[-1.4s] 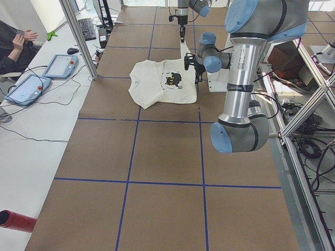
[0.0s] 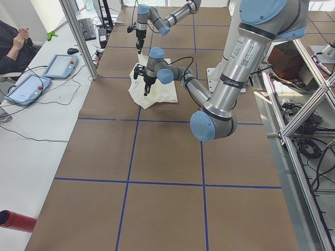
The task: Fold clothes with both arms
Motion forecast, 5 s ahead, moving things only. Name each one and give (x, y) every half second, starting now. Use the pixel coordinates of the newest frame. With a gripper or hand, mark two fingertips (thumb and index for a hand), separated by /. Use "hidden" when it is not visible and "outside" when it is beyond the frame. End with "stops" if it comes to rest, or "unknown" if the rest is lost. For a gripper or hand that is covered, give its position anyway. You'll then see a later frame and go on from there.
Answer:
cream printed shirt: (152, 83) (152, 83) (152, 83) (152, 83) (152, 83) (152, 83) (152, 83) (152, 83) (152, 83) (156, 80) (166, 73)
hand on the left: (23, 31)/(28, 29) (24, 31)/(29, 29) (22, 31)/(24, 29) (19, 30)/(18, 29) (17, 30)/(13, 29) stops
hand on the right: (19, 33)/(24, 33) (17, 34)/(20, 33) (18, 36)/(21, 35) (19, 38)/(23, 37) (21, 40)/(25, 39) stops
robot's left gripper: (145, 95)/(145, 95) (140, 102)/(140, 102) (139, 102)/(139, 102) (138, 101)/(138, 100) (136, 99)/(137, 96) (134, 97)/(135, 87) (136, 90)/(137, 80) (137, 88)/(138, 78) stops
robot's right gripper: (140, 54)/(140, 54) (139, 55)/(139, 55) (138, 55)/(138, 55) (138, 56)/(138, 56) (138, 57)/(141, 54) (148, 57)/(151, 53) (161, 57)/(163, 53) (167, 61)/(168, 57) (168, 61)/(169, 60) (169, 60)/(169, 60) (185, 52)/(185, 52)

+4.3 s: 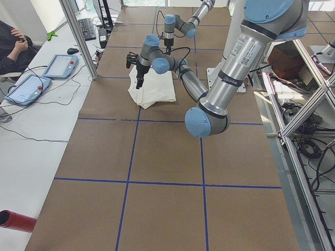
cream printed shirt: (152, 83) (162, 76) (172, 69) (175, 67) (178, 67) (179, 66) (179, 66) (179, 66) (179, 66) (178, 68) (176, 70)
hand on the left: (17, 31)/(12, 30) (16, 31)/(11, 30) (15, 31)/(10, 29) (16, 31)/(11, 29) (17, 31)/(12, 29) (17, 31)/(12, 28) (16, 32)/(11, 28) (14, 32)/(7, 27) (11, 31)/(3, 26) (11, 31)/(4, 27) (12, 31)/(5, 28)
hand on the right: (21, 41)/(26, 40) (21, 41)/(25, 39) (21, 40)/(25, 38) (19, 39)/(24, 38) (17, 37)/(24, 38) (16, 37)/(24, 38) (17, 38)/(24, 38) (14, 38)/(22, 37) (11, 37)/(18, 35) (10, 36)/(19, 36) (10, 35)/(21, 36)
robot's left gripper: (137, 89)/(138, 79) (138, 88)/(138, 78) (140, 87)/(140, 77) (144, 86)/(145, 76) (158, 87)/(158, 76) (180, 87)/(178, 78) (186, 88)/(184, 80) (187, 88)/(185, 82) (187, 88)/(185, 84) (186, 86)/(186, 86) (180, 86)/(180, 86)
robot's right gripper: (168, 61)/(169, 60) (176, 56)/(176, 56) (196, 50)/(196, 50) (206, 48)/(206, 47) (198, 46)/(199, 44) (183, 39)/(185, 37) stops

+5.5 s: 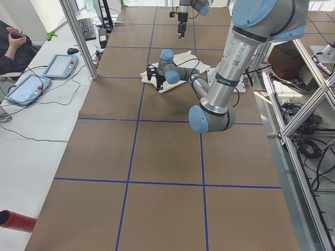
cream printed shirt: (175, 72) (168, 74) (161, 76) (155, 78) stops
hand on the right: (10, 35)/(23, 37) (9, 34)/(22, 36) (9, 34)/(22, 36) (8, 34)/(21, 36) (9, 35)/(19, 35) (9, 36)/(17, 34) (9, 36)/(15, 34) (9, 36)/(14, 33) (8, 36)/(13, 32) (9, 35)/(14, 32) (8, 35)/(16, 34)
robot's left gripper: (157, 91)/(157, 91) (134, 89)/(134, 89) (125, 85)/(125, 85) (120, 86)/(120, 85) (116, 88)/(117, 82) (125, 92)/(127, 81) (138, 93)/(140, 82) (143, 94)/(145, 82) (143, 95)/(146, 83) stops
robot's right gripper: (180, 39)/(183, 37) (180, 39)/(183, 37) (180, 39)/(183, 38) (179, 40)/(182, 38) (177, 41)/(180, 40) (173, 47)/(176, 44) (174, 58)/(175, 52) (181, 66)/(180, 59) (182, 72)/(181, 64) stops

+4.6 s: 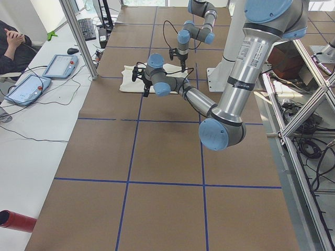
hand on the right: (9, 35)/(14, 32) (8, 36)/(16, 35) (7, 36)/(18, 37) stops
robot's left gripper: (145, 96)/(147, 84) (146, 96)/(148, 84) (146, 96)/(149, 84) (148, 96)/(150, 84) (149, 95)/(151, 84) (150, 95)/(152, 83) (169, 92)/(167, 81) (186, 91)/(181, 82) (186, 94)/(182, 86) (187, 95)/(183, 88) (189, 95)/(185, 88)
robot's right gripper: (183, 72)/(182, 63) (183, 72)/(182, 63) (183, 71)/(181, 62) (182, 69)/(181, 60) (181, 64)/(180, 55) (179, 60)/(178, 51) (179, 58)/(177, 51) stops

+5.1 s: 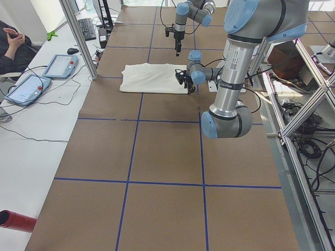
robot's left gripper: (189, 94)/(185, 88) (188, 94)/(185, 89) (188, 95)/(185, 90) (187, 94)/(185, 90) (186, 92)/(186, 91) (187, 90)/(187, 90) (188, 88)/(187, 88) stops
robot's right gripper: (178, 56)/(177, 50) (178, 56)/(176, 50) (177, 56)/(176, 50) (177, 56)/(176, 50) (177, 56)/(176, 50) (178, 57)/(177, 50) (182, 60)/(183, 54) (184, 65)/(186, 59) (184, 69)/(186, 63) (183, 69)/(185, 63) (179, 67)/(182, 61)

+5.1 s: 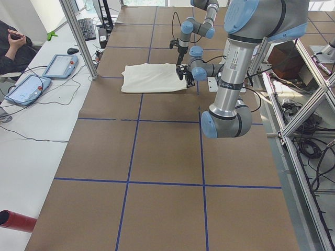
hand on the left: (14, 32)/(8, 30) (14, 33)/(8, 31) (15, 34)/(8, 32) (15, 34)/(9, 32) (15, 35)/(9, 32) (16, 35)/(11, 32) (16, 35)/(12, 32) (18, 35)/(16, 32) (21, 36)/(21, 33) (35, 37)/(37, 35) (49, 38)/(53, 36)
hand on the right: (9, 35)/(23, 37) (10, 35)/(22, 37) (10, 36)/(21, 37) (11, 35)/(20, 36) (12, 35)/(19, 35) (13, 36)/(19, 35) (14, 37)/(18, 34) (16, 37)/(21, 36) (18, 37)/(24, 39) (33, 39)/(40, 40) (49, 41)/(55, 40)
robot's left gripper: (188, 87)/(188, 87) (188, 87)/(187, 87) (188, 88)/(187, 87) (188, 87)/(187, 87) (188, 88)/(187, 87) (188, 88)/(187, 87) (188, 88)/(187, 88) (188, 88)/(188, 87) (194, 83)/(193, 82) (205, 79)/(204, 78) (200, 77)/(200, 77)
robot's right gripper: (179, 67)/(181, 61) (178, 68)/(181, 62) (180, 70)/(182, 63) (181, 70)/(183, 64) (181, 70)/(183, 64) (181, 70)/(183, 66) (181, 69)/(182, 68) (181, 68)/(181, 68) (185, 65)/(185, 65) (194, 63)/(194, 62) (187, 62)/(187, 62)

